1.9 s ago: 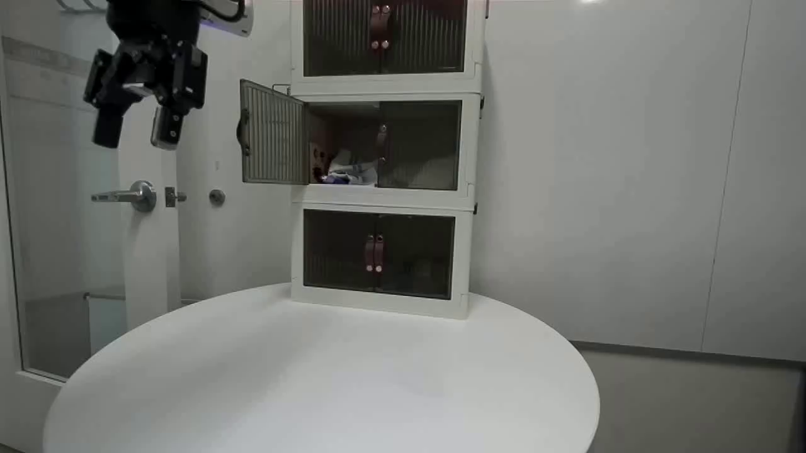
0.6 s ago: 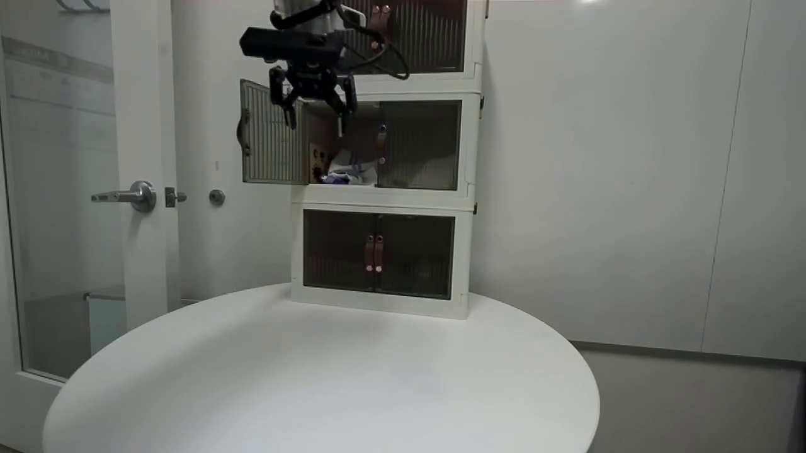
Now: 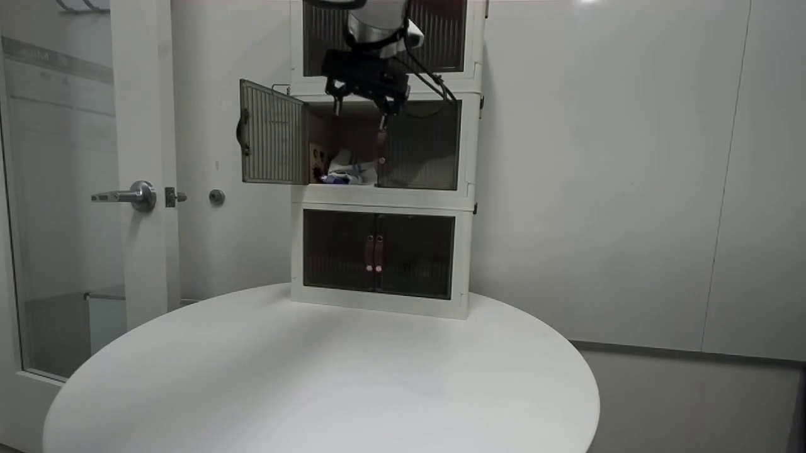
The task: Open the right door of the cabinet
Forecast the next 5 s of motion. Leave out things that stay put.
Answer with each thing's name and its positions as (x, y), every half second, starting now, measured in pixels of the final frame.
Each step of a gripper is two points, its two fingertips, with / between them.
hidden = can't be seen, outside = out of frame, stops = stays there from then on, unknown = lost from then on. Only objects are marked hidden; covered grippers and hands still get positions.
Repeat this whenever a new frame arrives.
gripper: (380, 127)/(340, 115) (408, 155)/(372, 142) (396, 155)/(362, 140) (392, 155)/(358, 141) (387, 155)/(353, 142) (381, 161)/(347, 146) (359, 175)/(325, 160) (381, 152)/(345, 140) (383, 140)/(346, 129) stops

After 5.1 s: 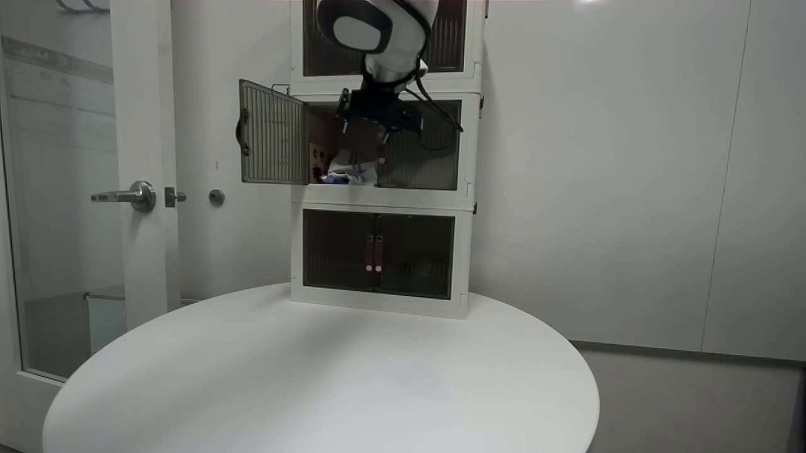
gripper: (382, 142)/(346, 133) (372, 149)/(337, 139) (371, 151)/(336, 142) (380, 153)/(344, 143) (381, 153)/(346, 141) (382, 152)/(347, 139) (409, 147)/(373, 137) (415, 153)/(380, 143) (408, 154)/(374, 144) (408, 154)/(373, 144) (382, 153)/(348, 141)

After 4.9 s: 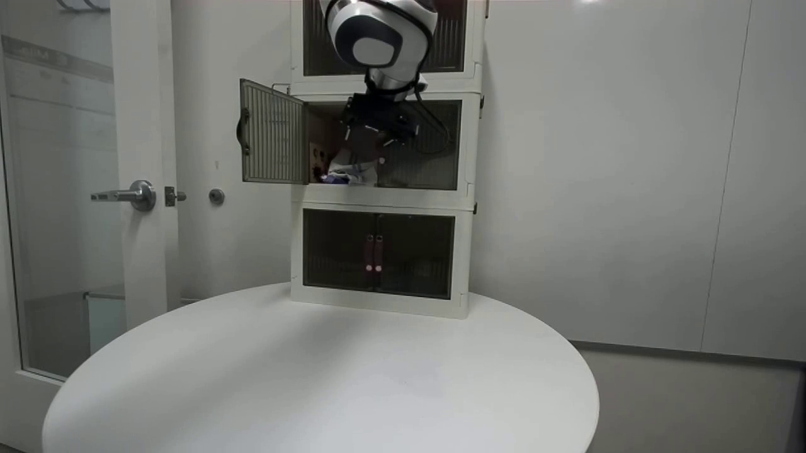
gripper: (383, 153)/(349, 141) (381, 154)/(347, 142) (377, 153)/(343, 140) (375, 151)/(341, 136) (377, 157)/(341, 141) (407, 136)/(370, 129) (420, 103)/(381, 104) (379, 42)/(344, 50) (370, 56)/(348, 64) (381, 82)/(367, 88) (395, 96)/(384, 102)

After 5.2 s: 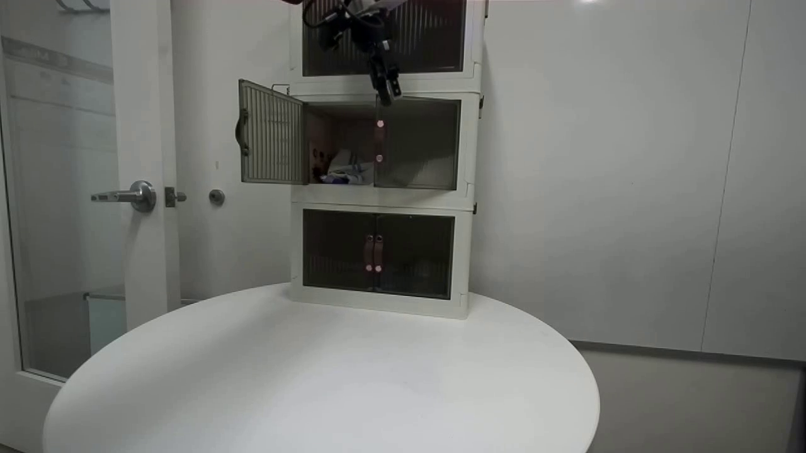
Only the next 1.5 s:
dark translucent cabinet door with strap handle: (417, 143) (425, 140) (457, 137) (467, 136)
gripper: (400, 99)/(390, 105) (435, 97)/(419, 109) (502, 80)/(467, 100) (488, 34)/(445, 56)

